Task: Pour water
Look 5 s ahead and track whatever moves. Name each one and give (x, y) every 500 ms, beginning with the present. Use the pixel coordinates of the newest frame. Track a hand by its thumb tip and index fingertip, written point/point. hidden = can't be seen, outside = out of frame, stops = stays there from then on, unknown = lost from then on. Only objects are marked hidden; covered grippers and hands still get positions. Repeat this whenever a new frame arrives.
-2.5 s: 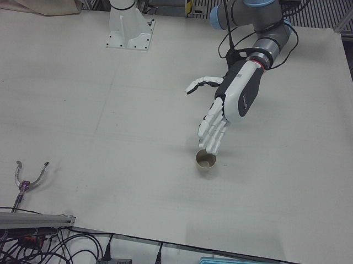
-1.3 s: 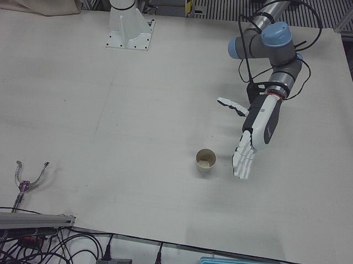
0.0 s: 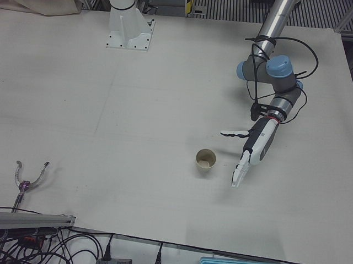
paper cup: (206, 160) (206, 160) (206, 160) (205, 160) (204, 161) (204, 161) (205, 161) (206, 160) (208, 160) (201, 157) (197, 155)
five-fingered robot hand: (221, 133)/(233, 183) (218, 141)/(228, 192) (210, 137)/(215, 187) (203, 139)/(206, 189) (196, 141)/(199, 191) (197, 141)/(196, 185) (198, 142)/(194, 179) (199, 143)/(193, 173) (200, 150)/(195, 167) (193, 147)/(188, 164) (189, 145)/(183, 162)

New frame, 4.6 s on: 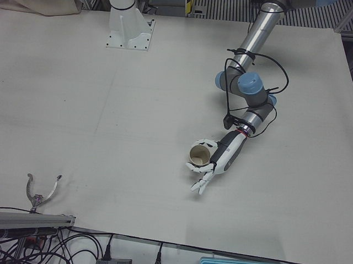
paper cup: (200, 156) (196, 154) (192, 152) (193, 152) (196, 151) stops
five-fingered robot hand: (192, 146)/(186, 164) (188, 144)/(182, 162) (184, 142)/(178, 160) (185, 141)/(180, 159) (189, 140)/(183, 159) stops

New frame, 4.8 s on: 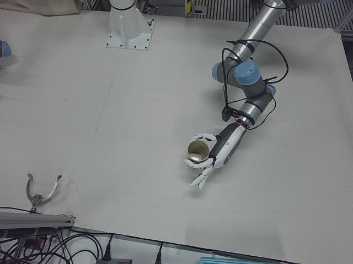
paper cup: (198, 152) (199, 152) (199, 152) (199, 152) (199, 152) (199, 152) (199, 153) (196, 152) (174, 150) (152, 147) (129, 139)
five-fingered robot hand: (190, 141)/(185, 160) (191, 141)/(186, 160) (191, 141)/(186, 160) (191, 142)/(186, 160) (191, 142)/(186, 160) (191, 142)/(186, 161) (191, 142)/(186, 161) (188, 142)/(183, 161) (167, 138)/(160, 157) (146, 135)/(137, 154) (124, 127)/(113, 145)

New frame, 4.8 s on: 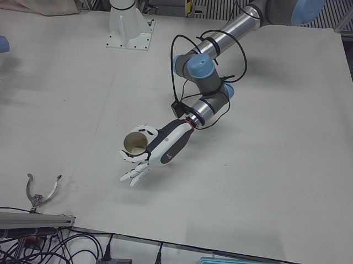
paper cup: (137, 145) (112, 127) (86, 110) (61, 92) (58, 89) (56, 86) (54, 85) (65, 98) (83, 120) (126, 141) (175, 154)
five-fingered robot hand: (131, 133)/(121, 151) (108, 116)/(96, 132) (85, 100)/(71, 112) (61, 84)/(46, 93) (58, 81)/(42, 90) (57, 78)/(40, 88) (56, 77)/(38, 86) (66, 89)/(49, 101) (83, 108)/(66, 124) (123, 127)/(111, 147) (168, 141)/(163, 164)

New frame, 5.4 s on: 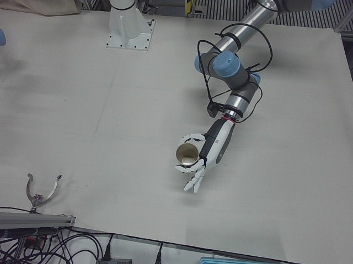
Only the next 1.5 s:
paper cup: (188, 156) (197, 157) (206, 159) (216, 160)
five-fingered robot hand: (180, 143)/(175, 166) (189, 145)/(185, 168) (198, 147)/(196, 170) (207, 149)/(206, 172)

